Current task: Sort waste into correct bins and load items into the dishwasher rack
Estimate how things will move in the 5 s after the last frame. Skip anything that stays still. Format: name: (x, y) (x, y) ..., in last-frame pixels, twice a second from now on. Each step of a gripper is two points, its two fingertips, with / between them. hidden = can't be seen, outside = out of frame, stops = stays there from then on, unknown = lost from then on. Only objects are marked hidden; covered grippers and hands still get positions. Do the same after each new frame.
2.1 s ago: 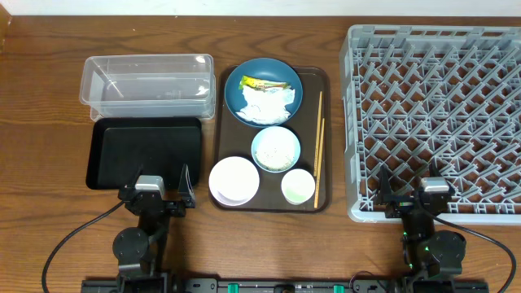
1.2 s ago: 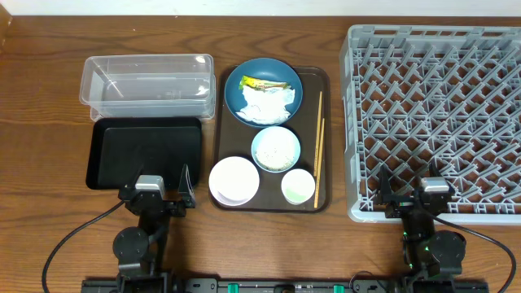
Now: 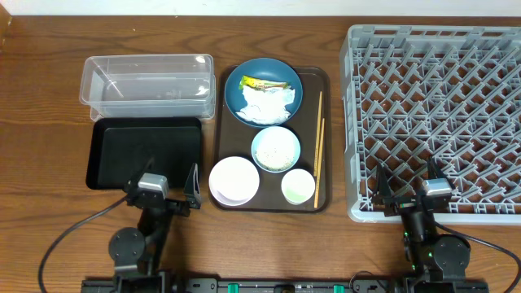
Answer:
crumpled white napkin: (265, 105) (265, 105) (265, 105) (265, 105) (265, 105) (265, 104) (260, 62) (205, 46) (173, 92) (172, 87) (172, 87)
yellow snack wrapper: (264, 85) (264, 85) (264, 85) (264, 85) hidden (269, 84) (262, 92) stops
robot's left gripper: (152, 158)/(192, 163) (160, 103)/(201, 112) (206, 62)/(243, 73) (246, 69)/(278, 82) (252, 91)/(282, 103) (265, 100)/(266, 100) (258, 58)/(259, 59) (188, 42)/(189, 42) (158, 72)/(182, 68) (212, 64)/(238, 61) (242, 88)/(266, 81)
robot's right gripper: (380, 163)/(426, 158) (393, 145)/(445, 139) (389, 110)/(438, 106) (374, 112)/(418, 108) (372, 118)/(416, 114) (372, 118)/(416, 115) (372, 118)/(416, 115) (372, 118)/(416, 115) (372, 118)/(416, 115) (372, 118)/(416, 115) (372, 123)/(415, 120)

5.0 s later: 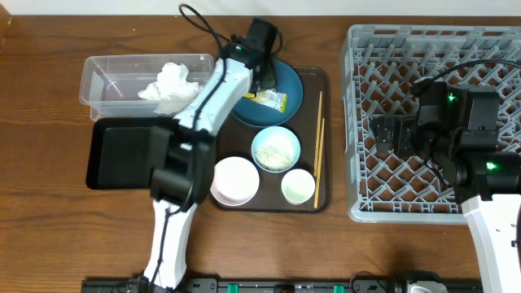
yellow snack wrapper: (262, 95) (261, 103) (233, 91) (186, 76) (178, 86) (173, 92) stops
dark blue plate: (263, 92) (263, 92) (263, 92) (263, 92) (263, 92) (263, 92) (263, 92) (265, 93) (267, 94) (280, 72) (326, 48)
robot's left gripper: (241, 86)/(266, 79) (251, 91)/(260, 89) (244, 61)/(245, 61) (152, 59)/(166, 53) (143, 69)/(171, 57) (156, 71)/(188, 61) (159, 72)/(192, 64) (158, 76)/(192, 68) stops
robot's right gripper: (372, 123)/(415, 120) (372, 126)/(415, 123) (372, 126)/(415, 123) (372, 126)/(415, 123) (372, 126)/(415, 123) (371, 123)/(414, 120) (315, 83)/(353, 79) (291, 94)/(309, 96) (305, 97)/(305, 97) (304, 87)/(304, 87) (375, 28)/(375, 28)

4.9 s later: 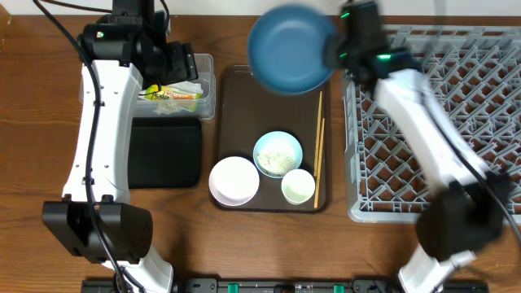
dark blue plate: (292, 49) (462, 44) hidden hidden hidden (489, 77) stops
robot's left gripper: (157, 77)/(191, 70) (157, 77)/(191, 69) (154, 78)/(195, 69) (154, 78)/(195, 69) (154, 78)/(195, 69) (154, 78)/(195, 68) (153, 78)/(195, 68) (153, 78)/(195, 68) (154, 78)/(195, 69) (154, 78)/(195, 69) (166, 100)/(207, 91)
robot's right gripper: (341, 42)/(341, 42) outside outside outside outside (495, 44)/outside (467, 22)/outside (384, 39)/(429, 14) (298, 85)/(328, 67) (299, 130)/(320, 126) (305, 139)/(329, 136)

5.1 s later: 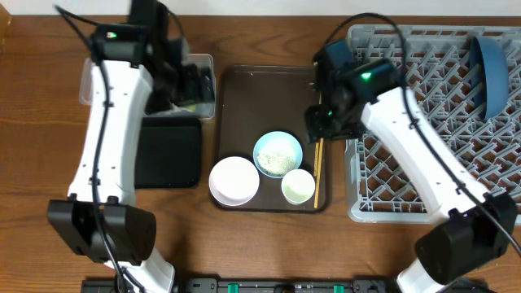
pale green cup: (298, 186) (298, 186) (298, 186) (298, 186) (298, 186) (292, 179) (281, 168) (278, 93) (280, 91) (278, 94) (277, 97)
light blue bowl with rice: (278, 154) (278, 154) hidden hidden hidden hidden (272, 142) stops
robot's left gripper: (177, 112)/(217, 104) (239, 168)/(275, 169) (269, 186)/(301, 194) (275, 185)/(297, 190) (279, 180)/(296, 183) (284, 184)/(285, 184) (263, 166)/(264, 166) (258, 98)/(259, 98) stops
robot's right gripper: (313, 134)/(337, 133) (324, 129)/(350, 129) (339, 125)/(365, 125) (339, 125)/(365, 125) (340, 126)/(365, 126) (340, 127)/(366, 127) (327, 112)/(351, 113) (324, 88)/(328, 79) (313, 102)/(306, 75) (293, 108)/(285, 84) (283, 112)/(277, 90)

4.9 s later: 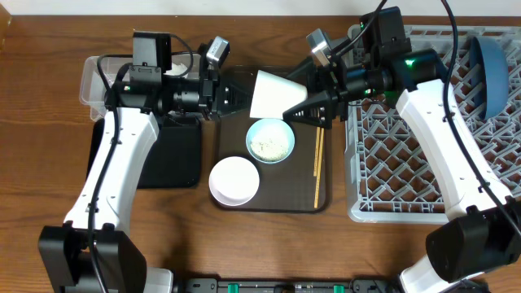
pale green cup: (278, 97) (275, 95) (331, 72) (388, 103) (410, 152) (401, 155) (386, 160) (379, 166) stops
robot's left gripper: (261, 97)/(261, 97) (260, 98)/(260, 95) (258, 97)/(260, 92) (222, 114)/(232, 108) (195, 120)/(207, 114) (193, 121)/(205, 115) (193, 123)/(205, 117) (193, 124)/(205, 118) (188, 126)/(210, 116) (206, 147)/(230, 147) (223, 167)/(247, 170)
robot's right gripper: (283, 115)/(276, 89) (283, 110)/(278, 91) (335, 75)/(341, 68) (385, 108)/(406, 112) (402, 151)/(427, 158) (391, 151)/(415, 157) (374, 157)/(397, 160) (364, 157)/(406, 162) (356, 102)/(397, 110) (317, 94)/(352, 95) (317, 95)/(354, 94)

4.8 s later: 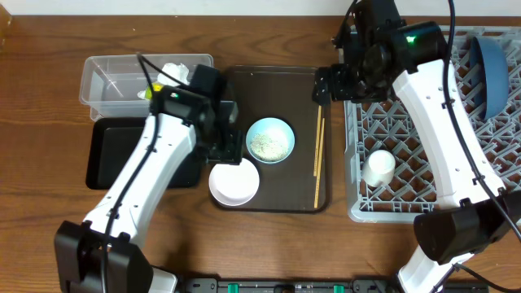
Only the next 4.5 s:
robot's left gripper: (217, 159)/(241, 160) (221, 169)/(244, 170) (212, 170)/(234, 166) (219, 155)/(241, 150) (265, 135)/(288, 140) (282, 149)/(303, 160) (287, 149)/(302, 159) (291, 150)/(298, 154) (292, 149)/(292, 150) (263, 111)/(264, 111)
robot's right gripper: (315, 96)/(352, 95) (318, 94)/(354, 94) (312, 95)/(347, 95) (299, 104)/(333, 103) (344, 96)/(377, 103) (360, 99)/(394, 108) (360, 100)/(394, 108) stops

